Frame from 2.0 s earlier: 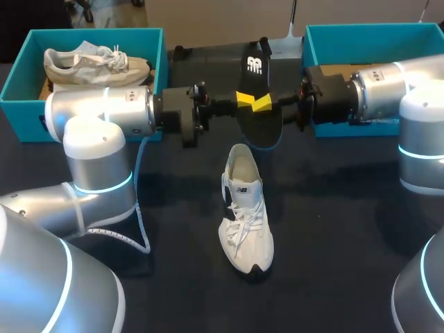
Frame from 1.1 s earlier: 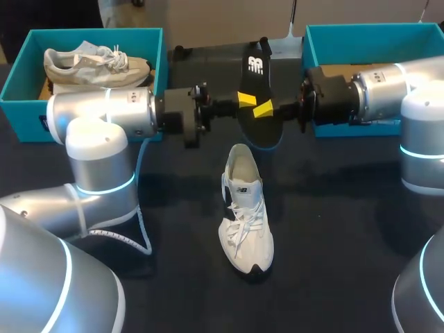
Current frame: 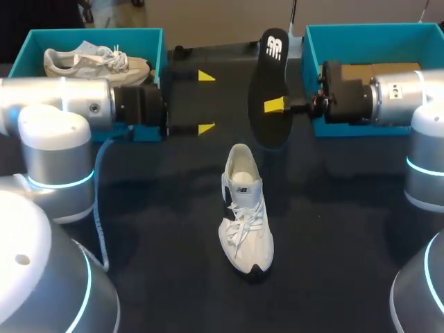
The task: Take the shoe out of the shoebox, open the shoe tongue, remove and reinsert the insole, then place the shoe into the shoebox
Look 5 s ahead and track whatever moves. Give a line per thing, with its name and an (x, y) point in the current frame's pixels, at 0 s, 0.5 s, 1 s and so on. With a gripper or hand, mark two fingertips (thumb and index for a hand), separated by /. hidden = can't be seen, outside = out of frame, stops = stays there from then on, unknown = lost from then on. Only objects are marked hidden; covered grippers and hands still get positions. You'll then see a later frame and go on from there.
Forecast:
black insole: (271, 93) (269, 86) (268, 84) (269, 85) (268, 90) (264, 98) (261, 105) (259, 109) (259, 112) (258, 114) (256, 115)
robot's left gripper: (213, 82)/(213, 122) (211, 95)/(207, 134) (211, 94)/(206, 133) (208, 111)/(203, 147) (206, 130)/(198, 164) (211, 151)/(204, 183) (216, 160)/(212, 191) (220, 158)/(217, 189) (223, 159)/(220, 190) stops
robot's right gripper: (265, 109)/(265, 110) (264, 109)/(264, 109) (263, 108)/(263, 108) (268, 107)/(268, 106) (260, 114)/(260, 113) (259, 114)/(259, 114) (256, 128)/(255, 128) (251, 135)/(250, 134) stops

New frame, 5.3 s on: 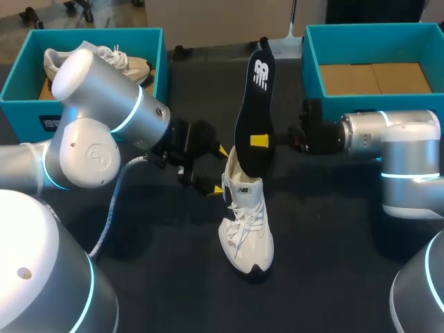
black insole: (255, 117) (250, 119) (244, 121) (244, 122) (243, 125) (242, 132) (242, 142) (242, 152) (241, 153) (240, 153) (241, 160)
robot's right gripper: (250, 141)/(250, 141) (245, 133)/(244, 132) (239, 145)/(238, 144) (239, 147)/(238, 146) (239, 148)/(238, 147) (237, 155)/(236, 154) (239, 170)/(238, 170) (240, 178)/(240, 177) (238, 173)/(237, 170) (239, 161)/(239, 159) (243, 169)/(242, 169)

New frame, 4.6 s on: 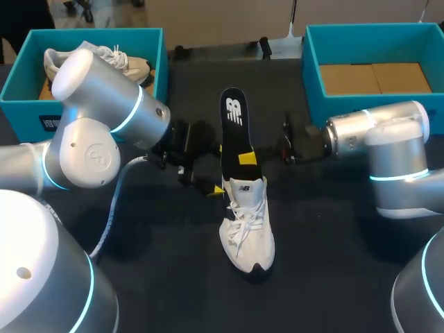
black insole: (240, 153) (241, 161) (241, 167) (241, 168) (241, 171) (242, 178) (243, 180) (243, 186) (243, 190) (243, 191) (244, 199)
human hand: outside outside outside outside outside (35, 34)/(29, 45) (93, 28)/(86, 36) (153, 34)/(147, 44) (248, 46)/(242, 56) (239, 56)/(234, 67) (331, 22)/(326, 33)
robot's right gripper: (239, 160)/(239, 159) (243, 172)/(243, 171) (241, 176)/(241, 175) (238, 168)/(238, 165) (239, 173)/(239, 172) (240, 179)/(240, 179) (240, 169)/(240, 168) (243, 183)/(243, 183) (244, 176)/(244, 174) (244, 171)/(244, 170) (246, 181)/(246, 181)

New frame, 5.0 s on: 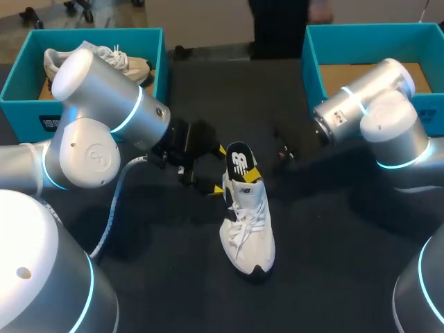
black insole: (244, 199) (244, 198) (244, 200) (245, 205) stops
human hand: (331, 22)/(326, 33) outside outside outside outside outside outside outside outside outside (279, 28)/(287, 37)
robot's right gripper: (246, 181)/(246, 181) (241, 172)/(242, 171) (242, 178)/(242, 178) (242, 180)/(244, 180) (242, 175)/(242, 175) (242, 184)/(243, 184) (241, 182)/(243, 182) (243, 173)/(245, 172) (246, 168)/(247, 168) (247, 174)/(248, 174) (247, 178)/(249, 178)

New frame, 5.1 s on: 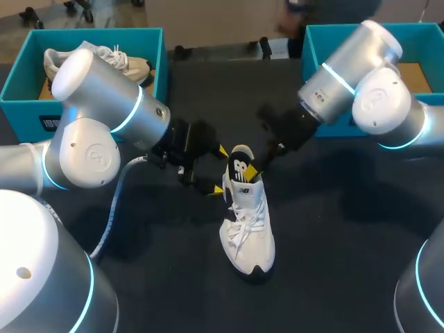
human hand: (279, 28)/(287, 37) (223, 45)/(225, 56) outside outside outside outside outside outside outside outside outside
robot's right gripper: (246, 179)/(249, 179) (244, 187)/(247, 185) (242, 190)/(242, 190) (243, 186)/(244, 186) (241, 192)/(242, 193) (241, 186)/(243, 186) (241, 178)/(243, 178) (241, 186)/(242, 186) (240, 175)/(244, 174) (240, 164)/(241, 163) (236, 163)/(237, 163)

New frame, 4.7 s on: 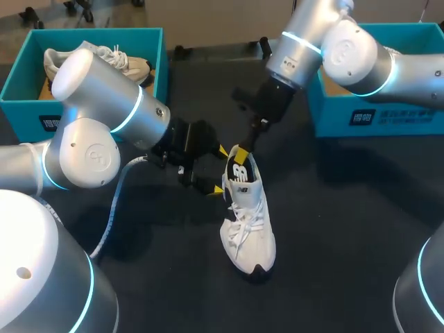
robot's left gripper: (224, 160)/(221, 191) (224, 160)/(221, 191) (224, 160)/(221, 191) (224, 160)/(221, 191) (224, 160)/(221, 191) (224, 160)/(221, 191) (202, 145)/(197, 176) (171, 124)/(164, 158) (154, 112)/(148, 147) stops
robot's right gripper: (239, 163)/(239, 163) (235, 163)/(238, 162) (237, 154)/(239, 153) (243, 136)/(247, 133) (258, 132)/(261, 130) (260, 131)/(260, 131) (267, 131)/(267, 131) (268, 135)/(268, 135) (263, 146)/(263, 146) (253, 155)/(253, 155) (248, 164)/(248, 164)

